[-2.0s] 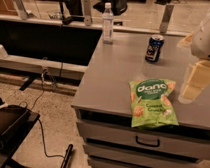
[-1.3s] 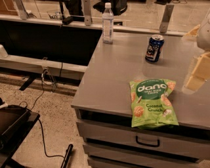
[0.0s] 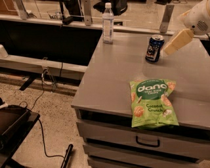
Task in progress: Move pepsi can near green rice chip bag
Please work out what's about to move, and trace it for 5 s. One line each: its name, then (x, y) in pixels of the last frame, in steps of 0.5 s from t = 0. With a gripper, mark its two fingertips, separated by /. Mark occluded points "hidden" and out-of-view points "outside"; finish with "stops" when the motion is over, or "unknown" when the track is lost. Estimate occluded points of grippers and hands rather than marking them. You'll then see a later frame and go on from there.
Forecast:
robot gripper: (163, 54)/(178, 18) (158, 54)/(175, 20) (156, 54)/(172, 21) (153, 55)/(168, 24) (151, 57)/(164, 28) (149, 58)/(160, 32) (145, 57)/(156, 34) (141, 54)/(152, 35) (141, 51)/(150, 38) (143, 48)/(149, 40) (145, 49)/(151, 40)

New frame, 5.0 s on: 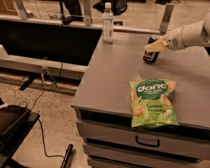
blue pepsi can: (153, 50) (154, 50) (156, 50) (154, 53) (152, 55) (149, 56) (146, 59) (144, 61) (141, 63) (140, 65) (140, 65)
robot gripper: (145, 49)/(151, 40) (147, 50)/(153, 39) (148, 51)/(154, 39) (146, 54)/(152, 41) (144, 57)/(149, 43) (142, 59)/(147, 44) (139, 61)/(144, 47) (137, 64)/(140, 49) (135, 68)/(137, 51) (136, 70)/(136, 51) (143, 71)/(142, 45)

